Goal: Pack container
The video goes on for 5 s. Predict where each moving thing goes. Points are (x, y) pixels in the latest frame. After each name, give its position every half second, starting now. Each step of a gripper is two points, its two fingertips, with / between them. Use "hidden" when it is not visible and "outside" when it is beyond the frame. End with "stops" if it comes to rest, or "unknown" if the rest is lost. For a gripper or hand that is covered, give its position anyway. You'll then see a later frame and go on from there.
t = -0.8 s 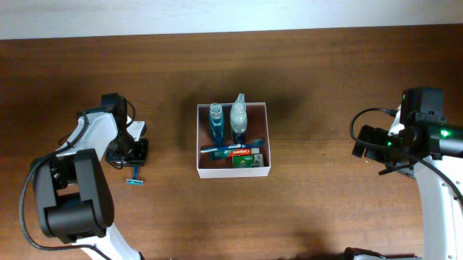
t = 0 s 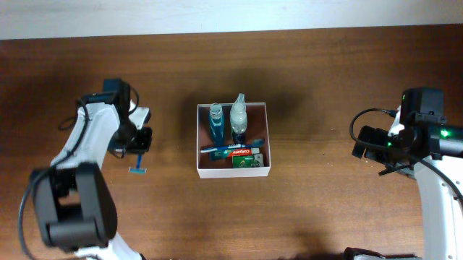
blue disposable razor: (139, 158) hidden hidden (226, 157) stops
robot's left gripper: (142, 152)/(144, 152) (210, 138)/(212, 140) (237, 149)/(238, 151) (209, 115)/(232, 147) (121, 105)/(161, 109) (119, 112)/(162, 119) (116, 176)/(159, 182) stops
robot's right gripper: (358, 148)/(396, 164) (358, 148)/(396, 164) (358, 149)/(396, 164) (350, 146)/(388, 159) (300, 115)/(339, 111) (332, 125)/(377, 129) (342, 179)/(384, 184) (342, 179)/(384, 184) (348, 179)/(390, 184) (328, 156)/(369, 150) (320, 161)/(359, 154)

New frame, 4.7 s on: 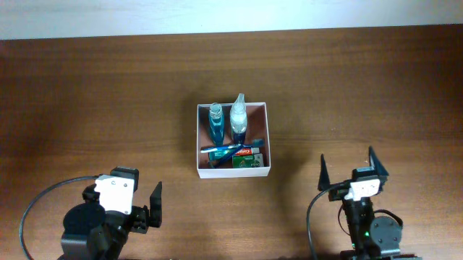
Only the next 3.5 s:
robot's left gripper: (117, 178)/(160, 184) (117, 178)/(160, 184) (117, 178)/(160, 184) (120, 182)/(162, 188) (121, 163)/(161, 165) stops

